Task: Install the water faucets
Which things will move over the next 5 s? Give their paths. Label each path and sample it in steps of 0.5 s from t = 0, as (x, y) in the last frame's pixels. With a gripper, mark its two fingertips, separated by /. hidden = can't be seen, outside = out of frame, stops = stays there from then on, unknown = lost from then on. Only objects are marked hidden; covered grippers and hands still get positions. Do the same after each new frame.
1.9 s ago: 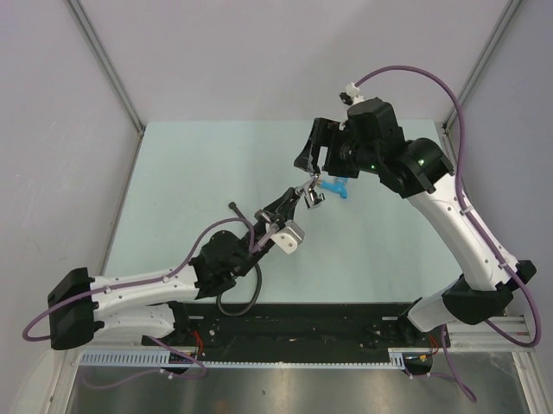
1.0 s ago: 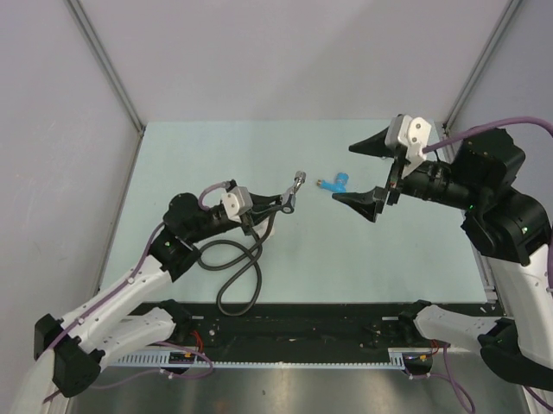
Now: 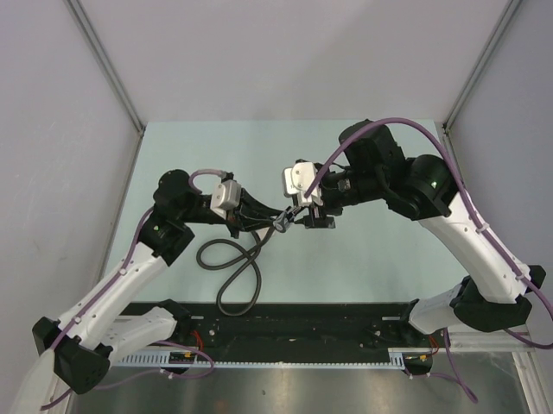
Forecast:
silver metal faucet: (289, 216) (283, 213) (276, 183) (277, 179) (279, 177) (278, 178) (277, 179) (276, 166) (279, 162) (285, 160) (291, 176)
dark grey flexible hose: (237, 263) (237, 263) (240, 256) (242, 255) (242, 256) (241, 256) (240, 256) (241, 254) (242, 253) (241, 252) (239, 256)
robot's left gripper: (284, 220)/(284, 220) (283, 218)/(283, 218) (276, 199)/(276, 199) (269, 184)/(273, 189) (265, 189)/(281, 217) (285, 187)/(295, 214) (291, 200)/(292, 202) (287, 188)/(288, 190) (280, 184)/(283, 185) (279, 179)/(281, 181) (281, 193)/(282, 195)
robot's right gripper: (295, 221)/(290, 190) (292, 215)/(291, 204) (283, 195)/(286, 185) (278, 187)/(282, 181) (287, 182)/(292, 175) (284, 188)/(289, 181) (283, 188)/(287, 181) (277, 173)/(284, 168) (279, 169)/(287, 167) (274, 174)/(301, 158) (302, 200)/(314, 161)

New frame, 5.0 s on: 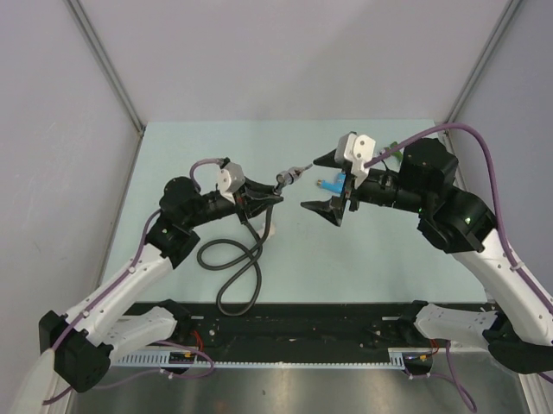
silver metal faucet: (291, 176) (298, 202) (297, 206) (291, 208) (283, 183) (283, 171) (287, 179) (292, 187) (291, 202) (290, 221) (285, 231)
robot's left gripper: (282, 193)/(283, 196) (287, 214)/(286, 218) (286, 218)/(286, 221) (285, 221)/(285, 225) (278, 195)/(279, 198) (273, 179)/(276, 182) (274, 180)/(277, 182) (280, 185)/(282, 187) (282, 202)/(283, 206) (287, 224)/(287, 228) (285, 230)/(285, 233)
robot's right gripper: (302, 200)/(314, 161) (305, 218)/(305, 176) (294, 222)/(291, 196) (286, 211)/(286, 210) (279, 188)/(280, 185) (279, 173)/(280, 172) (283, 173)/(284, 173) (295, 174)/(318, 153) (312, 211)/(323, 169) (302, 232)/(301, 189) (287, 239)/(280, 210)

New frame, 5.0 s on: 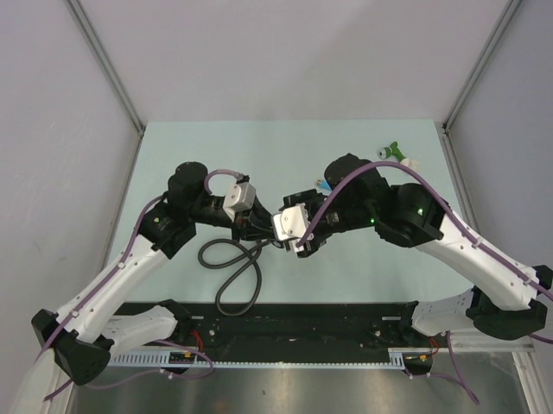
silver metal faucet: (285, 232) (281, 234) (274, 207) (269, 182) (275, 175) (281, 176) (281, 182) (278, 181) (274, 172) (274, 168) (278, 173)
dark grey flexible hose: (237, 265) (235, 265) (236, 261) (238, 257) stops
robot's left gripper: (285, 231)/(285, 234) (282, 234)/(281, 238) (272, 208)/(273, 212) (271, 198)/(274, 202) (268, 187)/(285, 204) (263, 180)/(276, 209) (287, 193)/(290, 216) (290, 202)/(290, 206) (279, 187)/(283, 191) (257, 170)/(277, 185) (273, 182)/(282, 205)
robot's right gripper: (287, 237)/(280, 212) (288, 234)/(286, 225) (276, 210)/(278, 201) (269, 194)/(273, 188) (273, 187)/(278, 182) (285, 184)/(289, 178) (283, 197)/(285, 189) (281, 197)/(283, 189) (271, 181)/(276, 175) (275, 178)/(280, 173) (278, 185)/(281, 179)

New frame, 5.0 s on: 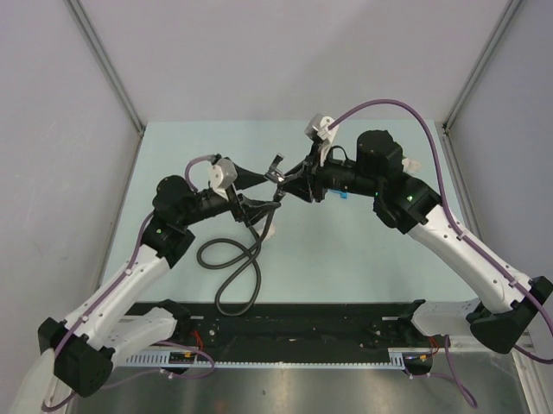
silver metal faucet: (278, 173) (276, 177) (276, 166) (282, 153) (337, 112) (303, 66) (270, 124) (284, 169) stops
dark grey flexible hose: (239, 254) (239, 254) (239, 253) (241, 249) (263, 229) (254, 208) (235, 232) (227, 249) stops
robot's left gripper: (270, 180)/(281, 203) (287, 197)/(287, 201) (288, 187)/(290, 191) (266, 175)/(283, 186) (174, 151)/(207, 152) (177, 162)/(210, 163) (177, 171)/(210, 171) (187, 184)/(217, 183) (184, 185)/(215, 183) (158, 170)/(193, 166) (124, 165)/(162, 158)
robot's right gripper: (278, 184)/(282, 178) (276, 188)/(278, 181) (276, 176)/(281, 170) (279, 164)/(285, 160) (332, 123)/(338, 122) (298, 73)/(303, 70) (267, 126)/(272, 124) (273, 164)/(288, 165) (329, 126)/(348, 137) (406, 133)/(416, 152) (449, 127)/(472, 147)

